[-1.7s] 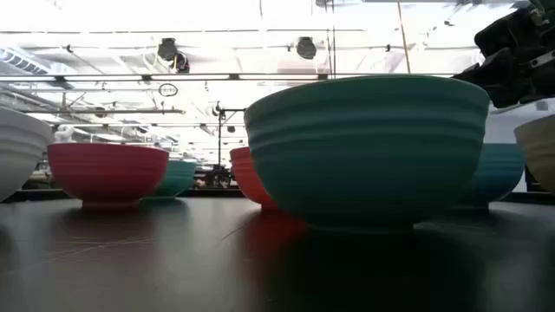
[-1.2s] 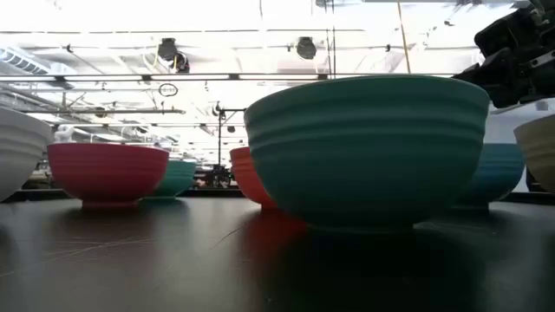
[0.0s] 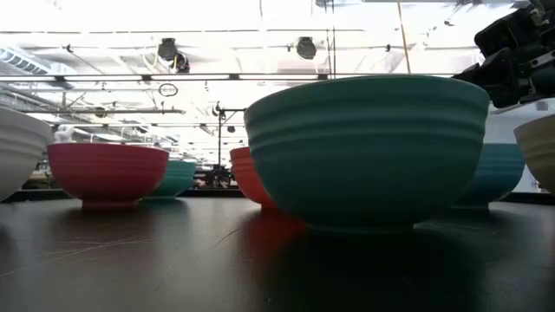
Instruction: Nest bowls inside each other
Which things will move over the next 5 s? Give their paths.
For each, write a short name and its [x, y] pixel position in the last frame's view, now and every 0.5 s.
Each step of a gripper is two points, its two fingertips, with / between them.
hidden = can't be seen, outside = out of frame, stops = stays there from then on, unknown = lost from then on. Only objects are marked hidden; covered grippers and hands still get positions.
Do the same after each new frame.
right gripper: [442, 88]/[440, 91] [444, 88]/[442, 83] [446, 88]/[444, 76] [447, 87]/[446, 69] [446, 86]/[445, 70] [445, 85]/[445, 71] [445, 84]/[445, 71] [444, 83]/[445, 72] [442, 81]/[444, 74] [441, 10]/[446, 62] [443, 5]/[445, 65]

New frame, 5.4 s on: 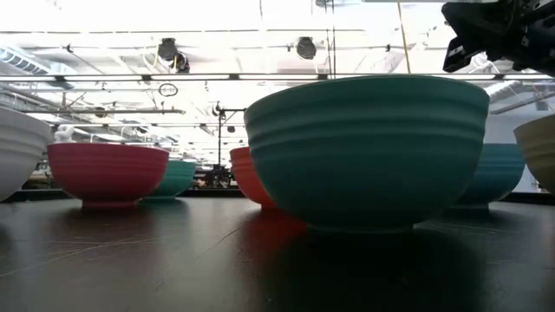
left gripper: outside [186, 11]/[185, 17] [174, 2]/[172, 17] [164, 11]/[160, 26] [161, 7]/[157, 23] [161, 5]/[159, 19] [160, 14]/[159, 17] stops
right gripper: [442, 9]/[444, 68] [415, 39]/[427, 89] [389, 41]/[384, 59] [386, 40]/[379, 54] [383, 47]/[378, 59] [374, 90]/[373, 94] [395, 112]/[393, 116] [404, 117]/[400, 121] [414, 132]/[408, 135] [424, 141]/[408, 143] [427, 147]/[405, 148]

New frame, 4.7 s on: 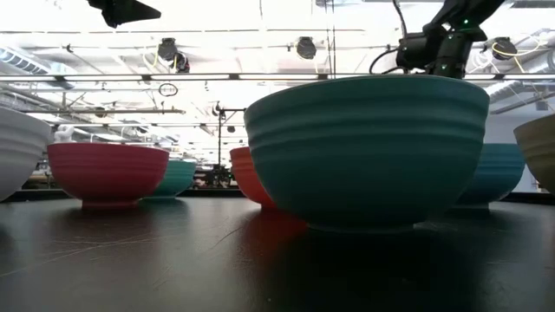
left gripper: [161, 13]/[160, 16] [161, 13]/[160, 16] [161, 13]/[160, 16] [161, 12]/[160, 16] [161, 12]/[160, 16] [161, 12]/[160, 16] [161, 13]/[160, 17] [160, 15]/[160, 19] [160, 15]/[160, 19] [158, 4]/[160, 19] [158, 1]/[160, 19]
right gripper: [428, 144]/[408, 146] [426, 149]/[403, 150] [426, 154]/[400, 154] [428, 156]/[403, 156] [427, 155]/[403, 155] [420, 164]/[398, 163] [414, 169]/[399, 168] [411, 167]/[404, 166] [410, 167]/[405, 166] [407, 150]/[402, 150] [404, 138]/[399, 138]

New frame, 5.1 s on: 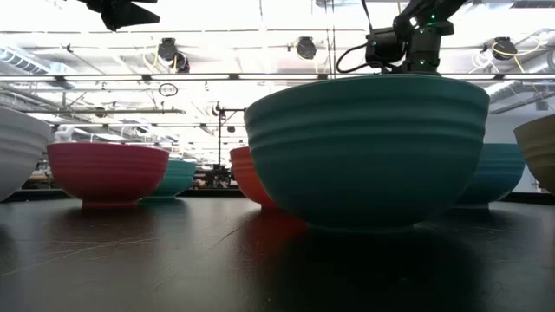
peach ribbed bowl: hidden hidden hidden hidden [356, 96] [348, 87] [343, 64] [346, 47] [349, 29] [348, 24] [348, 13]
left gripper: [158, 1]/[160, 19] [158, 1]/[160, 20] [158, 1]/[160, 20] [157, 2]/[160, 21] [157, 2]/[160, 21] [157, 2]/[160, 21] [156, 2]/[159, 22] [164, 8]/[166, 27] [172, 3]/[174, 24] stops
right gripper: [404, 136]/[399, 136] [402, 130]/[397, 130] [391, 100]/[386, 100] [387, 90]/[381, 91] [376, 80]/[371, 81] [361, 70]/[357, 70] [356, 42]/[353, 43] [366, 15]/[362, 17] [376, 0]/[370, 0] outside outside

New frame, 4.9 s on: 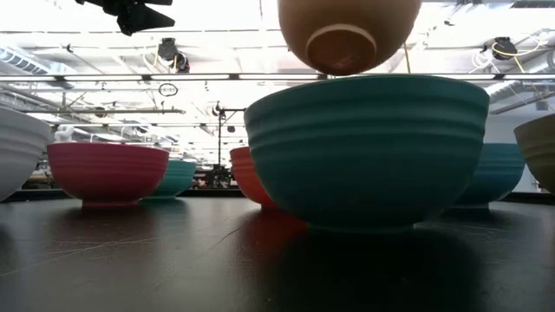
peach ribbed bowl: [349, 16] [343, 3] [343, 12] [356, 19] [365, 30] [365, 46] [360, 58] [361, 60] [343, 66] [341, 68] [344, 81]
teal ribbed bowl: [366, 153] [366, 153] [366, 153] [366, 153] [366, 153] [368, 154] [368, 156] [359, 157] [348, 157] [342, 155] [343, 153]
left gripper: [172, 2]/[174, 23] [172, 0]/[175, 22] [172, 0]/[175, 22] [172, 0]/[175, 22] [172, 0]/[175, 22] [171, 0]/[175, 20] [170, 0]/[174, 16] [168, 0]/[174, 12] [166, 0]/[172, 6] [164, 0]/[169, 2] [163, 0]/[167, 0]
right gripper: outside outside outside outside outside outside [411, 7]/[403, 10] [413, 5]/[404, 8] [390, 3]/[383, 7] [382, 0]/[375, 2] [386, 33]/[379, 35]

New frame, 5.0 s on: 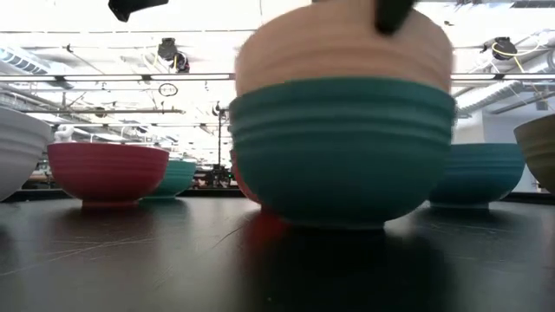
peach ribbed bowl: [344, 81] [349, 88] [343, 84] [334, 96] stops
teal ribbed bowl: [343, 153] [350, 156] [343, 155] [334, 159] stops
left gripper: [163, 0]/[167, 0] [160, 0]/[165, 0] [156, 0]/[161, 0] [156, 0]/[161, 0] outside outside outside outside [153, 0]/[156, 3] [160, 17]/[160, 23] [173, 47]/[167, 57]
right gripper: [386, 33]/[379, 35] [391, 41]/[382, 42] [388, 6]/[361, 17] [386, 0]/[318, 24] outside outside outside [351, 0]/[348, 5] [353, 0]/[349, 2] stops

